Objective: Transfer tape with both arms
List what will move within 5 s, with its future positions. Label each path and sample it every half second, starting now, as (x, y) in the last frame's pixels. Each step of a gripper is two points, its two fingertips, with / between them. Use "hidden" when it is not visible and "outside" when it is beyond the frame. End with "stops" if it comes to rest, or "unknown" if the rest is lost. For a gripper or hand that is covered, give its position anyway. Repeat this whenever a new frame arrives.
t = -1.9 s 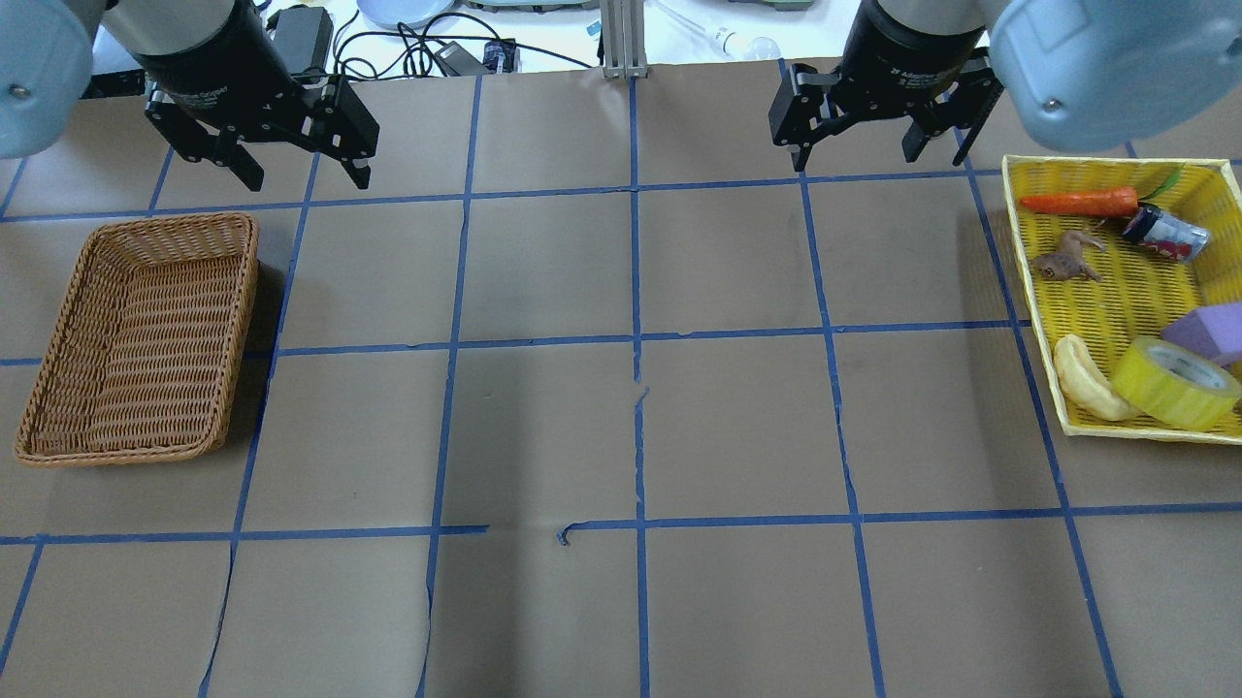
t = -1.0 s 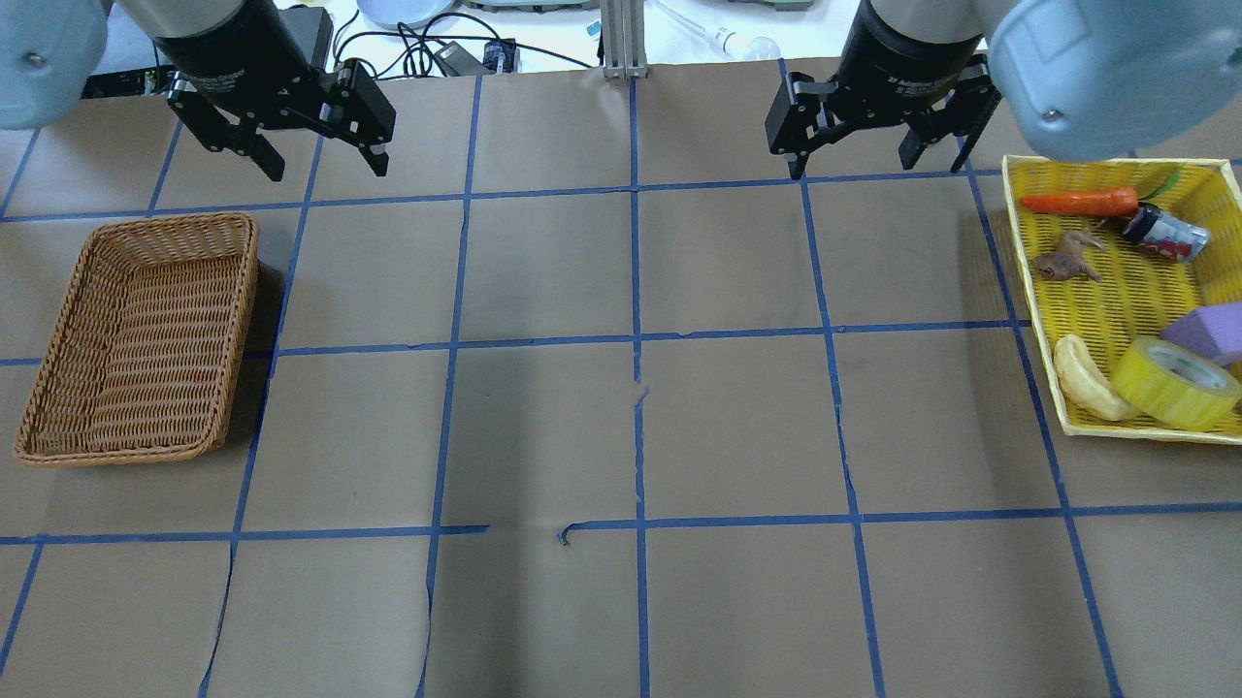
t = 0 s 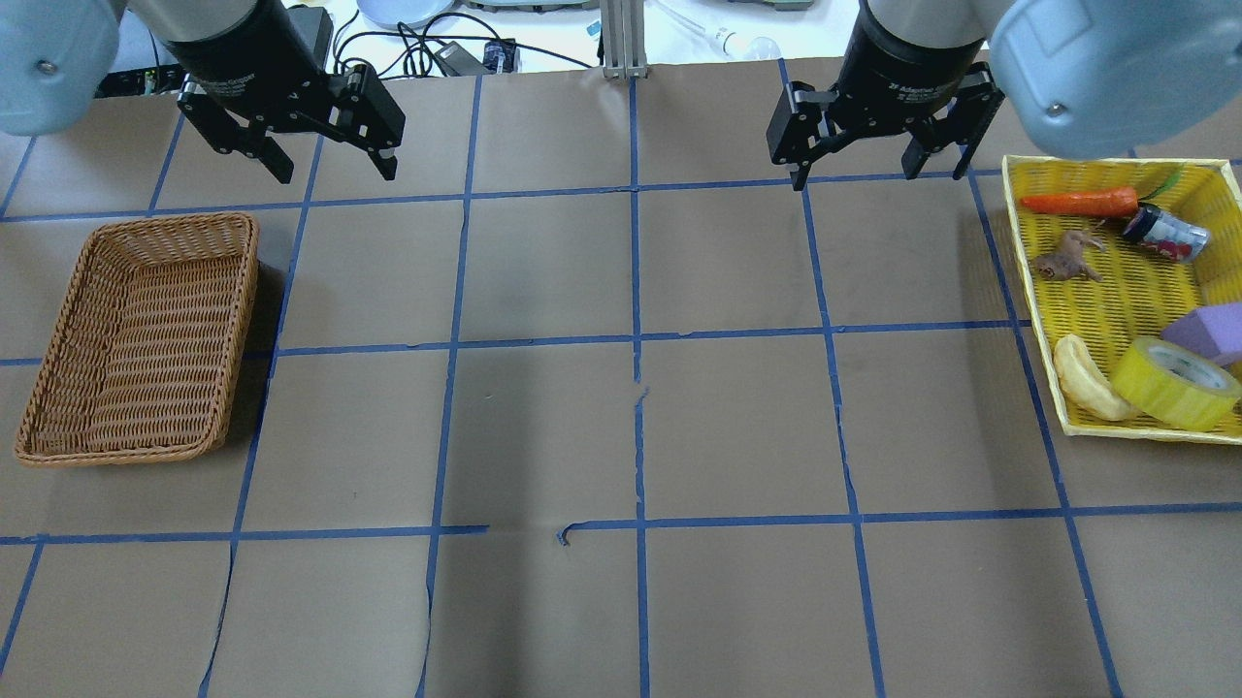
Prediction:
yellow tape roll: (1176, 382) (1176, 382) (1176, 382) (1176, 382) (1176, 382) (1176, 382) (1188, 382) (1185, 330) (1025, 244) (839, 267) (701, 369)
robot's right gripper: (799, 181)/(902, 172) (815, 190)/(917, 182) (957, 184)/(1057, 184) (1093, 219)/(1182, 214) (1147, 333)/(1205, 319) (1139, 379)/(1186, 366) (1155, 385)/(1167, 382) (1156, 338)/(1170, 334) (998, 234)/(1014, 229) (780, 237)/(798, 235) (644, 358)/(662, 360)

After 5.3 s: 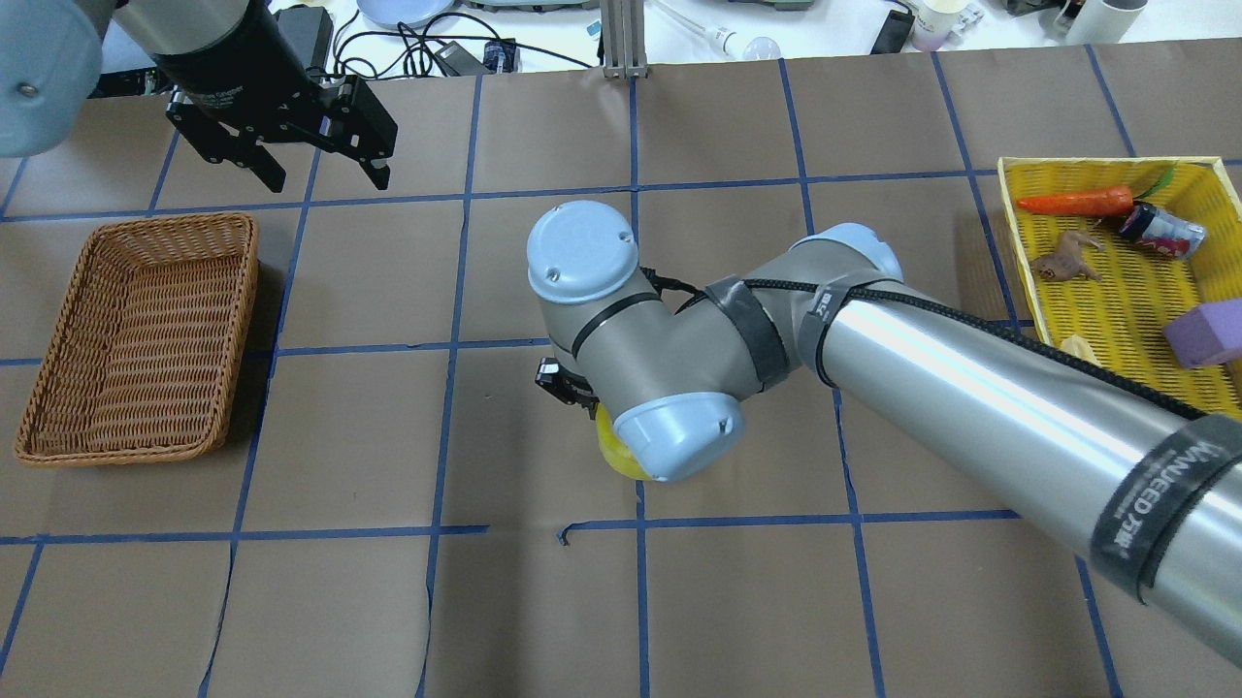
yellow tape roll: (646, 430) (645, 471) (646, 471) (646, 471) (646, 471) (646, 471) (646, 471) (646, 471) (654, 466) (651, 447) (627, 413)
robot's left gripper: (285, 185)/(382, 181) (284, 185)/(380, 181) (284, 185)/(380, 181) (291, 200)/(387, 197) (317, 243)/(410, 242) (433, 299)/(518, 301) (515, 405)/(593, 400) (555, 456)/(630, 447) (585, 452)/(648, 441) (620, 459)/(637, 456) (601, 435)/(618, 433)
robot's right gripper: (600, 409)/(618, 412) (599, 455)/(615, 459) (572, 417)/(634, 433) (590, 310)/(672, 321) (704, 229)/(802, 222) (745, 194)/(853, 188) (751, 210)/(860, 204) stops

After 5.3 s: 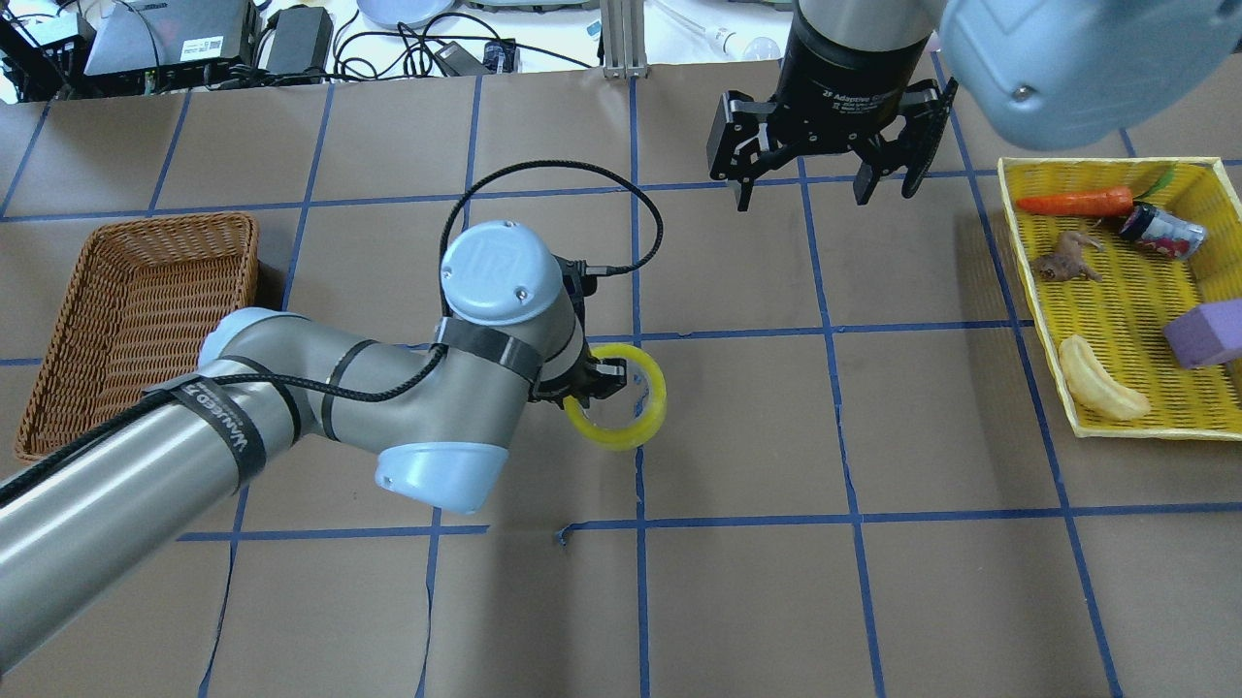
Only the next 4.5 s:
yellow tape roll: (615, 396) (416, 322) (182, 310) (167, 310) (153, 310) (177, 330) stops
robot's left gripper: (565, 399)/(582, 398) (380, 314)/(398, 316) (136, 299)/(151, 304) (75, 285)/(89, 290) (114, 294)/(127, 298) (96, 275)/(140, 293) (123, 208)/(196, 222) (216, 156)/(310, 159) (264, 159)/(362, 163) (300, 207)/(396, 216)
robot's right gripper: (744, 202)/(853, 197) (747, 201)/(856, 196) (748, 201)/(856, 196) (749, 200)/(858, 196) (749, 200)/(858, 196) (748, 196)/(857, 191) (748, 196)/(856, 191) (763, 181)/(872, 177) (779, 169)/(889, 168) (778, 173)/(888, 172)

